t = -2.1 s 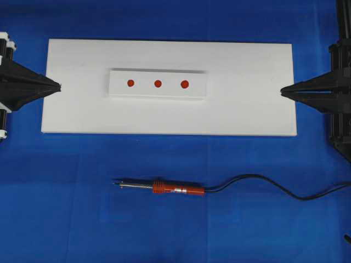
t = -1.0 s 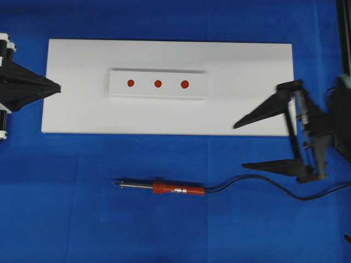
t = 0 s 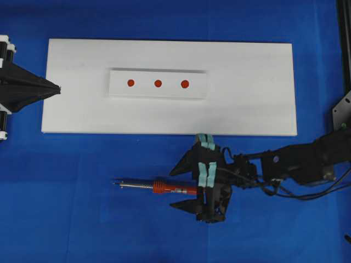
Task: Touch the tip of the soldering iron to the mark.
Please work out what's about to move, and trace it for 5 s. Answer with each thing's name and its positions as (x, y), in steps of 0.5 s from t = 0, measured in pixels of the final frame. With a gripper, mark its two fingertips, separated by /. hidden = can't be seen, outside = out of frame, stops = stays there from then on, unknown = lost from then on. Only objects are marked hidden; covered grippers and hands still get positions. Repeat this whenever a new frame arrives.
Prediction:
red-handled soldering iron: (162, 188) (162, 188) (162, 185) (168, 182) (174, 180) (177, 149) (177, 90) (180, 59) (192, 68) stops
robot's right gripper: (173, 207)/(176, 172) (167, 209)/(173, 180) (172, 193)/(173, 188) (177, 188)/(178, 183) (189, 189)/(189, 184) (188, 160)/(188, 155) (189, 87)/(189, 82) (187, 64)/(187, 59) (202, 74)/(202, 69) stops

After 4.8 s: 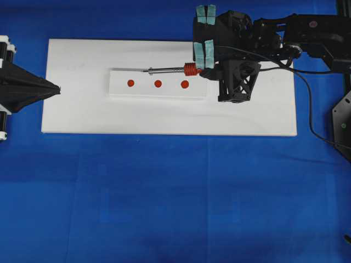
red-handled soldering iron: (192, 69) (191, 70) (180, 77) (179, 79) (176, 80) (177, 81) (177, 81) (177, 81) (177, 81) (175, 71) (176, 65)
robot's right gripper: (203, 75)/(204, 70) (201, 75)/(202, 70) (190, 81)/(190, 76) (187, 83)/(187, 79) (185, 84)/(185, 80) (185, 85)/(186, 81) (186, 85)/(186, 81) (186, 85)/(186, 81) (186, 85)/(186, 81) (183, 77)/(184, 72) (184, 67)/(184, 62)

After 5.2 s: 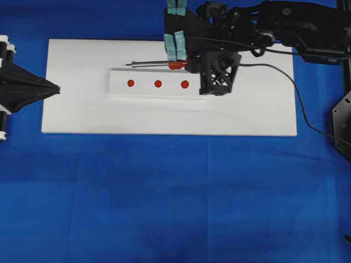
red-handled soldering iron: (177, 64) (205, 68) (212, 69) (212, 68) (211, 69) (203, 78) (201, 81) stops
robot's right gripper: (187, 68)/(188, 63) (217, 74)/(217, 69) (223, 74)/(224, 69) (223, 73)/(223, 68) (222, 74)/(222, 69) (212, 81)/(213, 77) (210, 86)/(211, 81) stops

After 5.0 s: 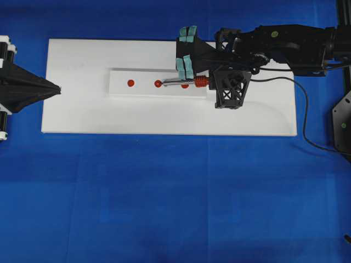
red-handled soldering iron: (202, 82) (204, 79) (206, 58) (222, 62) (243, 67) (246, 67) (249, 66) (243, 72) (235, 78) (230, 82) (231, 82)
robot's right gripper: (212, 86)/(213, 82) (213, 84)/(214, 79) (217, 63)/(217, 58) (229, 66)/(230, 61) (261, 72)/(262, 67) (262, 72)/(263, 67) (261, 72)/(262, 67) (252, 77)/(253, 72) (242, 85)/(243, 80) (240, 88)/(241, 84) (241, 88)/(242, 84)

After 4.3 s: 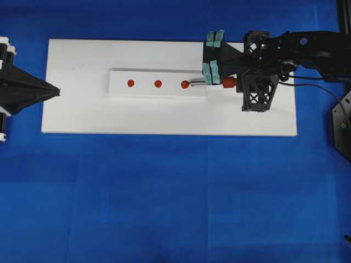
red-handled soldering iron: (230, 82) (231, 82) (231, 83) (231, 83) (234, 70) (234, 74) (229, 121) (223, 161) (199, 166) (167, 169) (152, 179)
robot's right gripper: (240, 88)/(241, 83) (241, 88)/(241, 84) (241, 88)/(241, 84) (241, 88)/(242, 84) (241, 79)/(242, 74) (246, 72)/(247, 67) (241, 127)/(242, 122) (242, 175)/(243, 169) (214, 168)/(215, 162) (171, 171)/(172, 166) (165, 181)/(166, 176)

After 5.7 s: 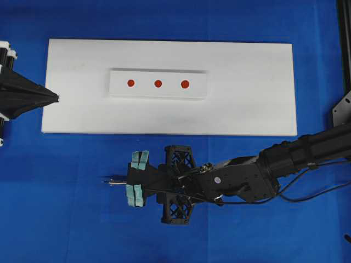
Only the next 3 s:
robot's left gripper: (55, 95)/(54, 100) (55, 95)/(54, 100) (54, 95)/(54, 100) (55, 95)/(54, 100) (55, 97)/(54, 101) (54, 99)/(53, 103) (46, 96)/(45, 100)
robot's right gripper: (159, 189)/(160, 185) (157, 201)/(161, 174) (159, 197)/(165, 162) (167, 180)/(175, 142) (161, 109)/(171, 72) (202, 95)/(212, 56) (283, 99)/(290, 61)

